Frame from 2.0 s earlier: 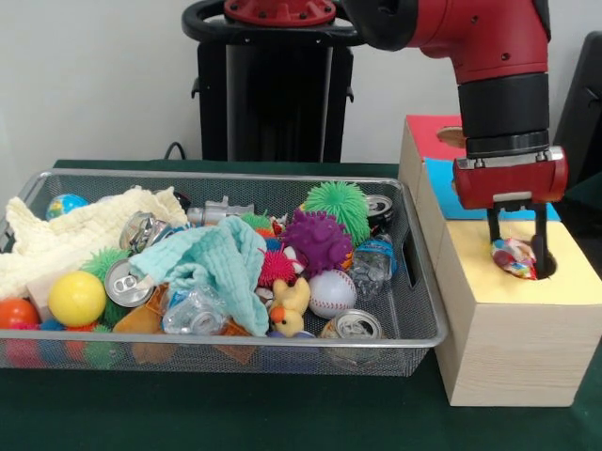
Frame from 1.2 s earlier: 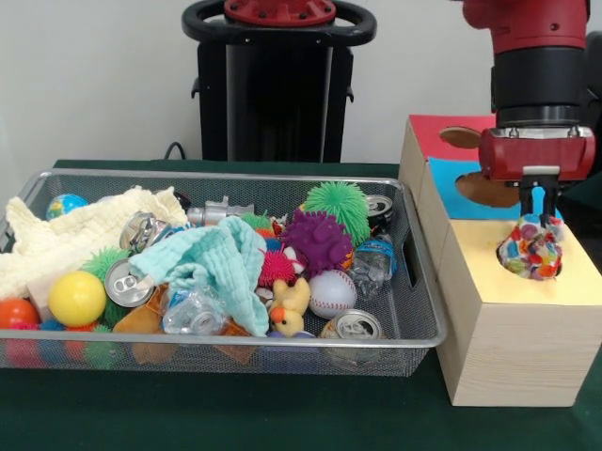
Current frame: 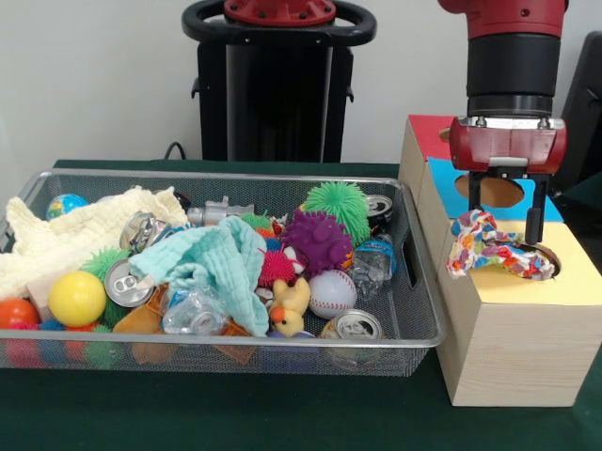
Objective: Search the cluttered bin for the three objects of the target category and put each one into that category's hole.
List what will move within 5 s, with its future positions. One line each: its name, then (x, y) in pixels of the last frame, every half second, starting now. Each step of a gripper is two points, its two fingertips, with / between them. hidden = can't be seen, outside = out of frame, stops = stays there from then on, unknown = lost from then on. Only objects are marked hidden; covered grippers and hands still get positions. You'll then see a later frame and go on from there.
multicolored dotted cloth: (497, 247) (497, 247) (501, 246) (515, 242) (527, 241) (528, 241) (536, 253) (543, 258) (546, 258) (542, 259) (538, 259)
gripper: (518, 242)/(476, 240) (518, 243)/(476, 241) (527, 242)/(484, 240) (517, 237)/(517, 237) (527, 243)/(527, 243) (530, 248)/(530, 248) (521, 307)/(521, 307) (532, 316)/(532, 316) (532, 315)/(532, 315) (529, 316)/(525, 315) (517, 322)/(510, 321)

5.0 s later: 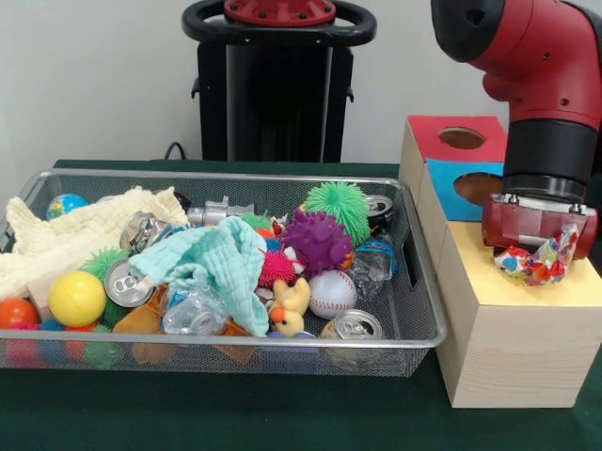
multicolored dotted cloth: (538, 259) (533, 262) (529, 261) (532, 258) (528, 250) (526, 235) (525, 228) (522, 243) (526, 247) stops
gripper: (513, 324)/(504, 322) (513, 322)/(497, 318) (516, 317)/(493, 311) (527, 307)/(498, 300) (534, 261)/(500, 255) (534, 252)/(499, 246) (534, 251)/(500, 245) (524, 236)/(520, 235) (550, 201)/(550, 201) (542, 197)/(542, 197) (525, 194)/(525, 194)

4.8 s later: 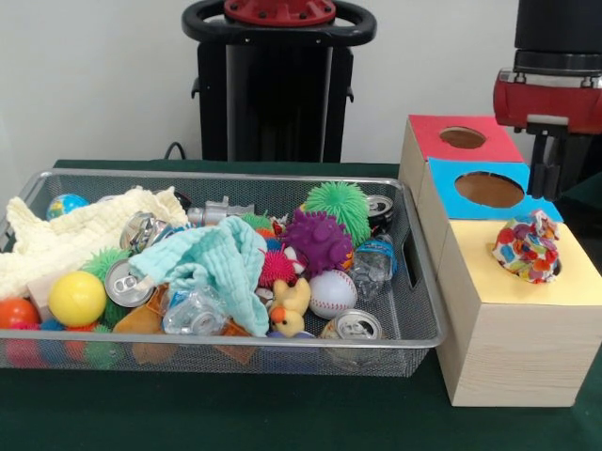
gripper: (536, 197)/(536, 197) (515, 192)/(515, 192) (486, 190)/(486, 190) (472, 204)/(472, 204) (475, 219)/(475, 219) (514, 233)/(514, 233) (565, 240)/(565, 240) (561, 254)/(561, 254) (543, 295)/(543, 295) stops

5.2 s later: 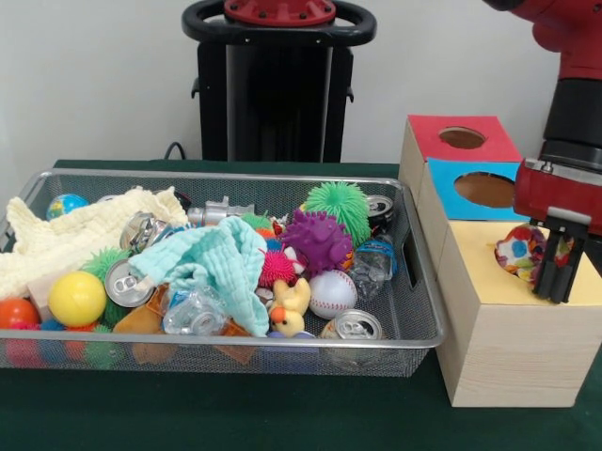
multicolored dotted cloth: (531, 252) (530, 251) (529, 251) (528, 250) (529, 248) (525, 246) (521, 245) (519, 244) stops
gripper: (541, 296)/(541, 296) (539, 296)/(539, 296) (538, 294)/(538, 294) (539, 289)/(539, 289) (536, 277)/(536, 277) (525, 263)/(525, 263) (527, 255)/(527, 255) (523, 260)/(523, 260) (525, 273)/(515, 270) (531, 277)/(507, 271) (525, 276)/(511, 273)

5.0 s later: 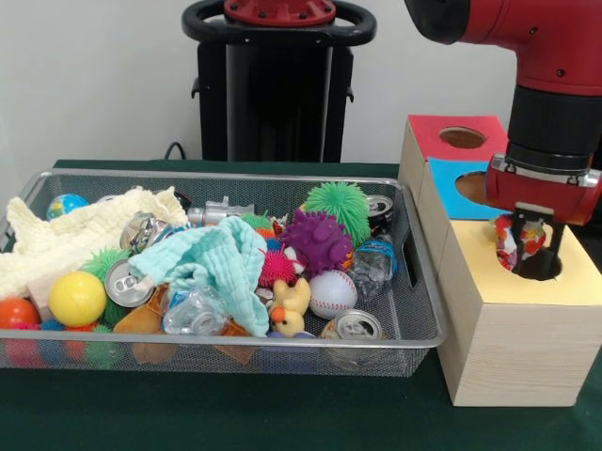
multicolored dotted cloth: (517, 241) (516, 243) (515, 244) (519, 243) (526, 235) (530, 234) (531, 234) (532, 237) (531, 249) stops
gripper: (528, 277)/(509, 272) (516, 276)/(516, 276) (516, 276)/(516, 276) (522, 267)/(522, 267) (535, 238)/(535, 238) (552, 226)/(552, 226) (556, 225)/(556, 225) (557, 224)/(557, 224) (548, 179)/(548, 179) (536, 147)/(536, 147) (524, 150)/(524, 150)

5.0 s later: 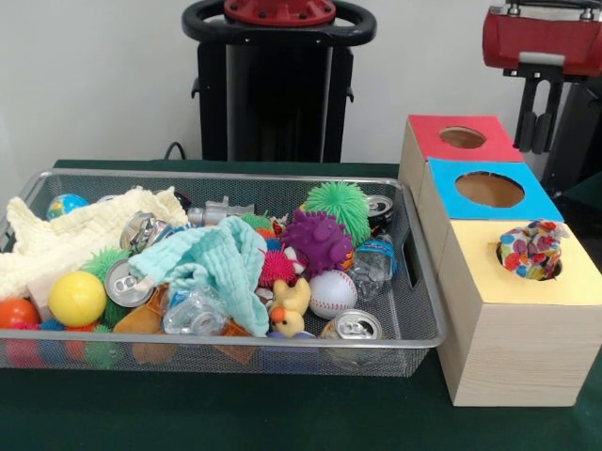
multicolored dotted cloth: (531, 249) (531, 249) (531, 249) (531, 249) (531, 249) (531, 249) (531, 249) (531, 249) (531, 250) (528, 258) (526, 265)
gripper: (527, 148)/(527, 148) (521, 155)/(521, 155) (519, 179)/(519, 179) (500, 203)/(500, 203) (477, 216)/(477, 216) (471, 213)/(471, 213) (484, 205)/(484, 205) (507, 194)/(507, 194) (541, 235)/(541, 235) (536, 283)/(536, 283) (540, 295)/(540, 295)

